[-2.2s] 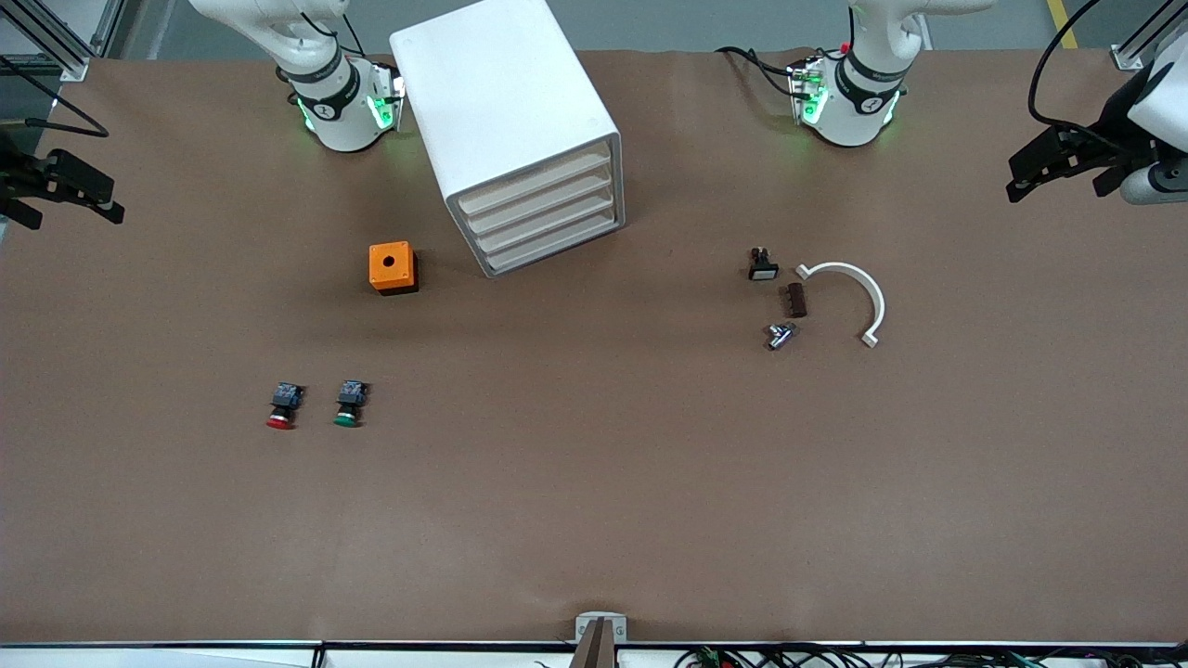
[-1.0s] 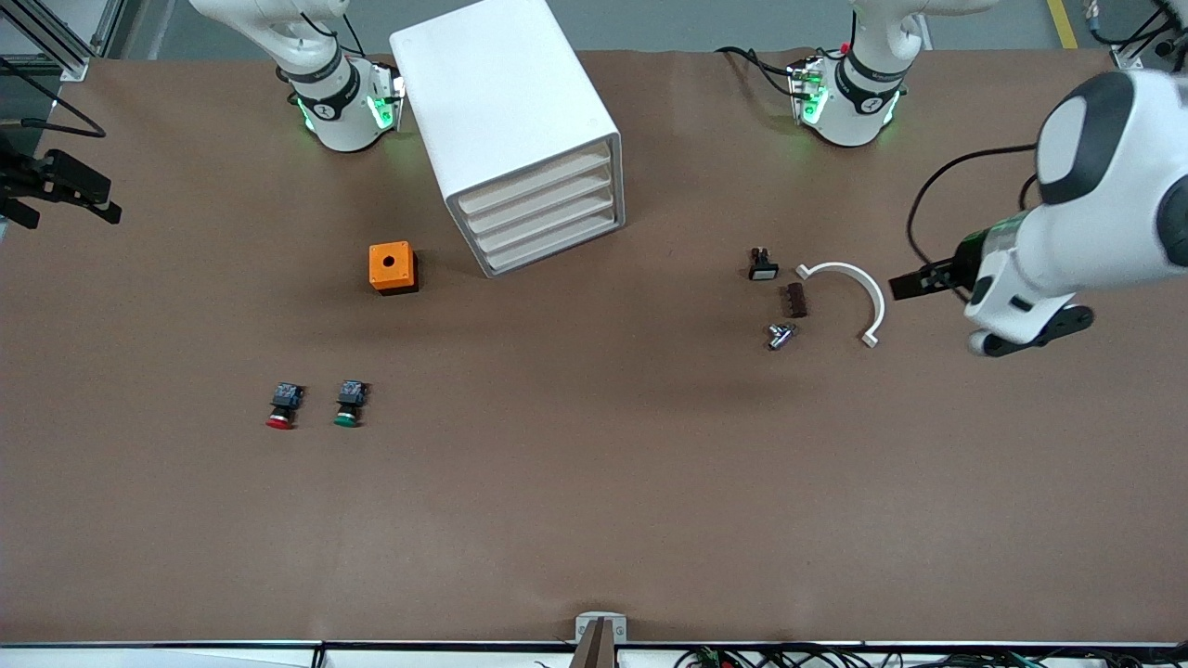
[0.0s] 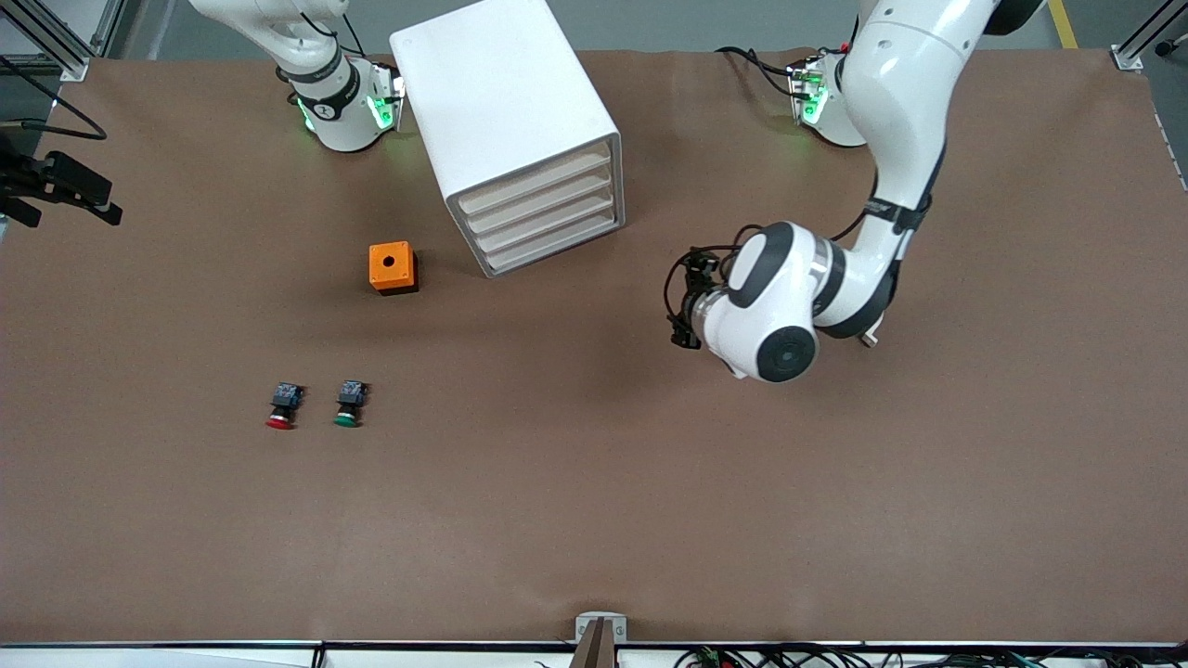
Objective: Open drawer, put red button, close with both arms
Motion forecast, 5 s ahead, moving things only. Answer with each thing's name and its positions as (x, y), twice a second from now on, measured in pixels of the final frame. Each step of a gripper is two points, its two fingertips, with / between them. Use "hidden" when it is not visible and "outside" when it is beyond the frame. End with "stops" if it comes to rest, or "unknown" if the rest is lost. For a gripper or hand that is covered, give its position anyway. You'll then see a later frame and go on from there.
red push button: (284, 406) (284, 406) (284, 406) (284, 406) (284, 406) (284, 406) (291, 403) (324, 360) (422, 309) (510, 271) (548, 259)
white cabinet drawer: (520, 158) (520, 158) (520, 158) (520, 158) (524, 166) (551, 224) stops
robot's left gripper: (672, 312)/(681, 261) (610, 281)/(608, 234) (575, 237)/(566, 205) (555, 212)/(548, 189) (556, 213)/(554, 207) (592, 279)/(589, 271) (620, 326)/(613, 286) (709, 388)/(706, 335) (730, 401)/(743, 344) (694, 379)/(729, 333) (624, 346)/(667, 315)
robot's right gripper: (42, 221)/(117, 219) (90, 272)/(159, 270) (143, 348)/(204, 354) (210, 391)/(260, 401) (248, 397)/(293, 408) (259, 390)/(301, 402) (285, 390)/(304, 396) (324, 338)/(344, 350) (432, 283)/(449, 300) (531, 249)/(543, 268) (563, 233)/(573, 252)

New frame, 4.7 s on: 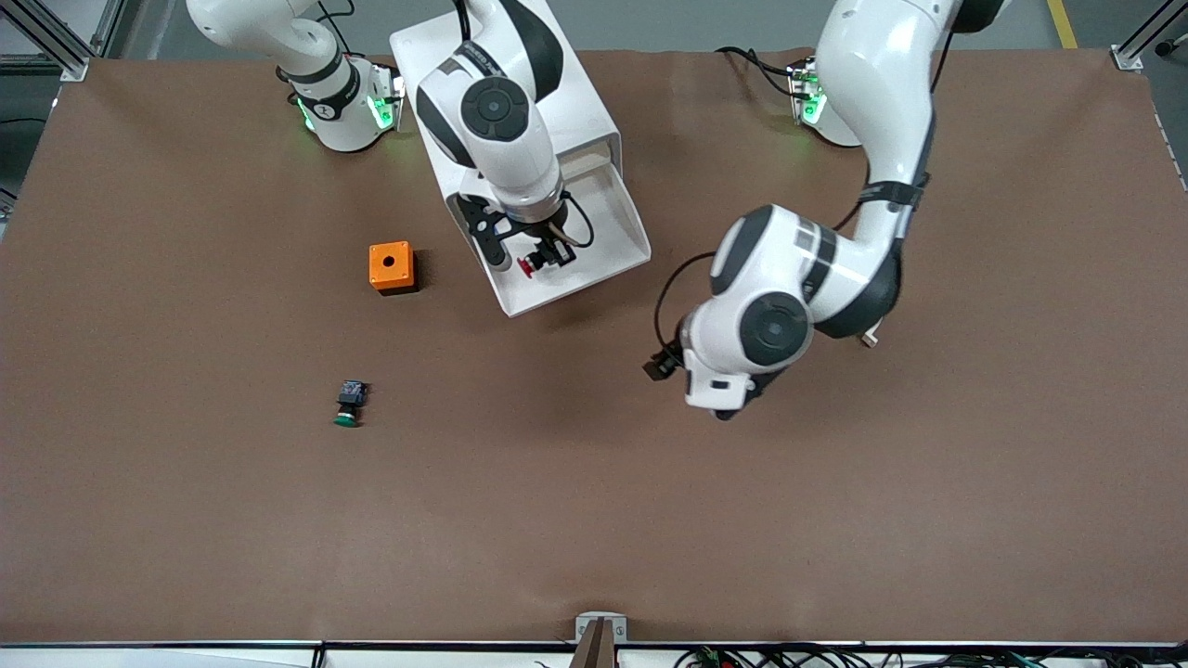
red push button: (540, 258) (553, 260) (552, 260) (540, 231) hidden hidden hidden hidden hidden hidden hidden
white cabinet drawer: (555, 232) (555, 232) (555, 232) (542, 205) (523, 164) stops
robot's left gripper: (658, 359)/(700, 322) (614, 340)/(658, 311) (592, 311)/(638, 289) (568, 270)/(614, 250) (546, 228)/(590, 207) (540, 225)/(582, 200) (614, 314)/(657, 279) (751, 367)/(797, 327) (880, 351)/(935, 312) (989, 275)/(1064, 248) (1038, 230)/(1120, 215)
robot's right gripper: (552, 240)/(563, 259) (557, 231)/(572, 260) (501, 237)/(545, 270) (350, 266)/(412, 280) (211, 288)/(278, 285) (114, 277)/(182, 273) (91, 280)/(162, 277) (60, 272)/(133, 271) (57, 225)/(129, 224) (62, 216)/(136, 213) (49, 216)/(126, 214)

